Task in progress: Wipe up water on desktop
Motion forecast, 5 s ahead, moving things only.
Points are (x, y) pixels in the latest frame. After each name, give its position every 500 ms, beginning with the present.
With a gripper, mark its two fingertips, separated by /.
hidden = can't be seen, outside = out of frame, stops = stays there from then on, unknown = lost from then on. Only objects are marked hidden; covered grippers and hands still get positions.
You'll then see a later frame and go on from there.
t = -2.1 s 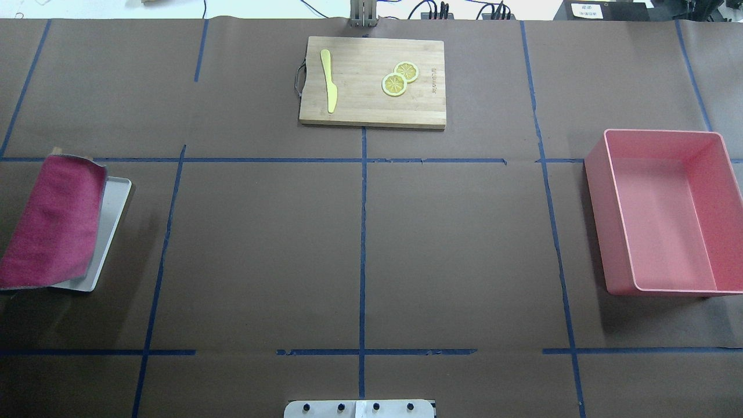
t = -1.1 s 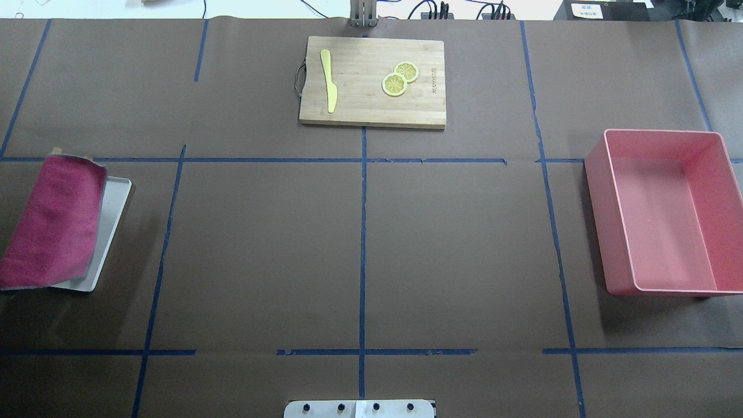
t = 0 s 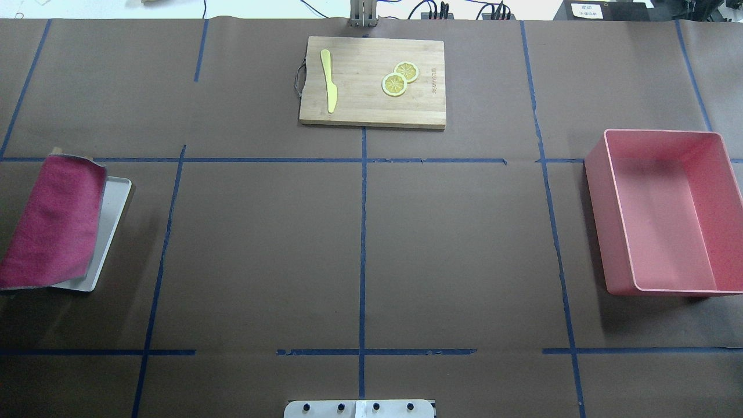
pink cloth: (55, 223) (55, 223) (55, 223) (55, 223) (55, 223) (55, 222) (55, 220) (53, 216) (51, 212) (68, 188) (142, 158)
robot's left gripper: outside outside/(29, 183) (9, 193)/(48, 196) (24, 196)/(43, 198) (25, 197)/(44, 199) (29, 200)/(46, 202) (37, 199)/(39, 199) (35, 198)/(36, 199) (34, 192)/(34, 192) (57, 162)/(58, 162) (106, 120)/(107, 119)
robot's right gripper: outside outside outside outside outside outside outside outside outside outside (737, 142)/outside

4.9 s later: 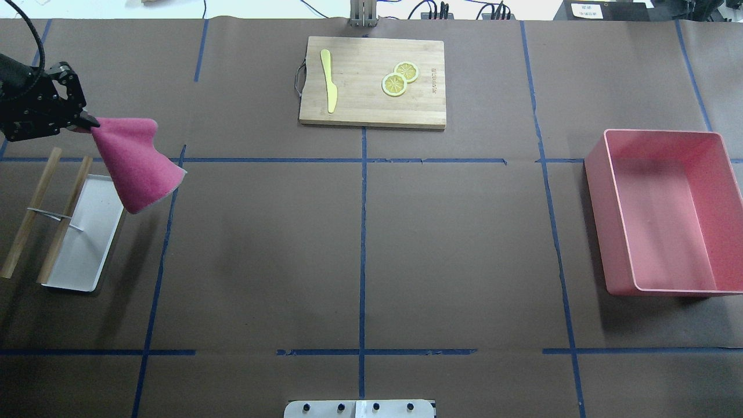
pink cloth: (138, 160) (180, 153) (244, 151) (289, 153) (315, 161) (335, 172) (354, 180) (362, 171) (367, 162) (378, 157) (398, 157)
robot's left gripper: (96, 127)/(97, 127) (162, 109)/(163, 108) (226, 110)/(226, 109) (267, 116)/(267, 115) (298, 120)/(298, 119) (332, 147)/(332, 146) (347, 148)/(347, 147) (350, 147)/(351, 146) (348, 149)/(349, 146) (301, 174)/(327, 123) (229, 177)/(268, 133)
robot's right gripper: outside (679, 140)/(701, 104) (570, 146)/(588, 108) (435, 167)/(459, 127) (372, 195)/(400, 153) (360, 202)/(388, 159) (358, 204)/(386, 161) (360, 196)/(379, 168) (378, 176)/(381, 172) (398, 167)/(400, 164) (418, 172)/(421, 169)

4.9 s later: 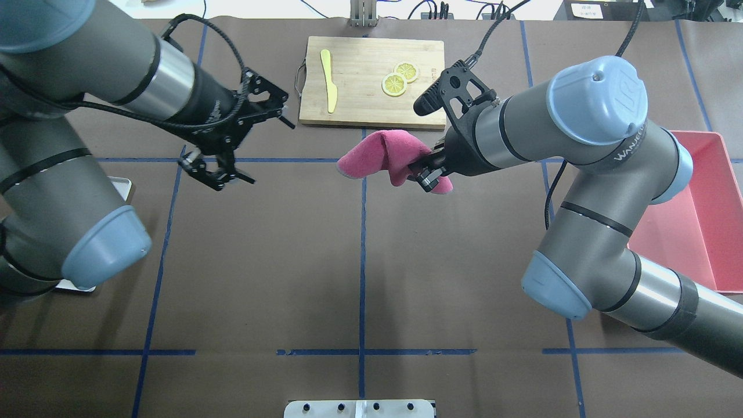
pink cloth: (391, 158) (431, 153) (447, 151) (477, 148) (485, 176) (509, 213) (494, 227) (434, 224) (380, 218) (451, 227) (491, 233)
robot's left gripper: (243, 178)/(280, 131) (137, 182)/(188, 161) outside/(30, 178) outside outside outside outside stops
robot's right gripper: (415, 170)/(418, 168) (439, 175)/(442, 174) (471, 169)/(475, 168) (493, 162)/(497, 161) (489, 198)/(493, 198) (513, 228)/(517, 228) (505, 242)/(509, 242) (425, 239)/(428, 240) (380, 233)/(384, 233) (458, 244)/(462, 244) (528, 250)/(532, 249)

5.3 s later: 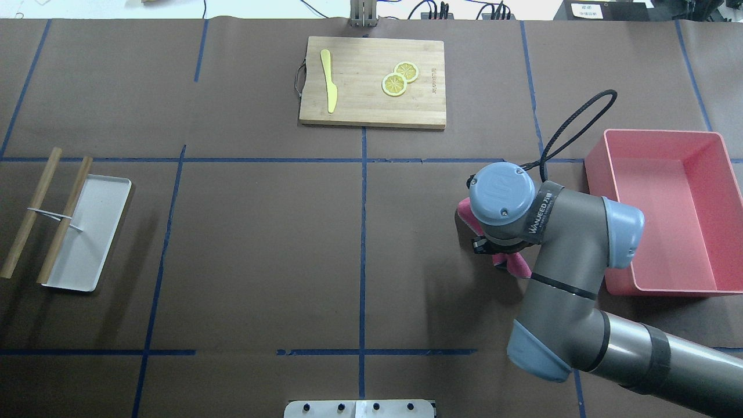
pink cloth: (493, 235) (416, 230) (375, 227) (425, 240) (476, 238) (500, 211) (545, 156) (647, 128) (706, 151) (698, 184) (684, 197)
robot's right gripper: (510, 251)/(513, 250) (429, 249)/(433, 249) (380, 243)/(383, 243) (434, 257)/(437, 257) (503, 255)/(507, 254) (513, 228)/(517, 227) (571, 158)/(575, 158) (685, 137)/(689, 135) outside (735, 183)/outside outside

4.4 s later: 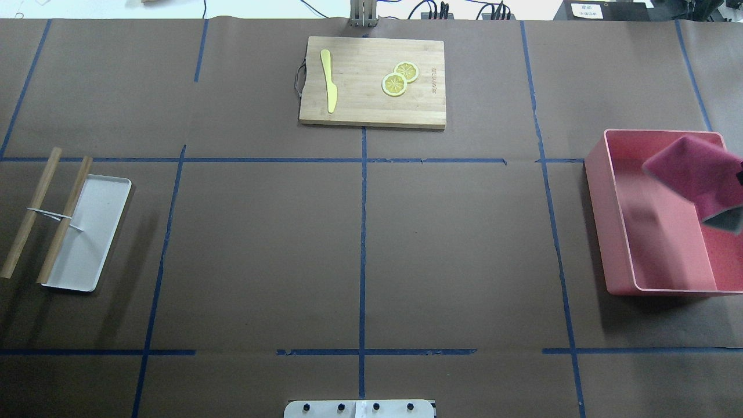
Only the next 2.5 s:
pink cloth: (702, 180) (688, 193) (673, 206) (662, 216) stops
robot's right gripper: (740, 181)/outside (735, 185)/outside outside outside outside outside

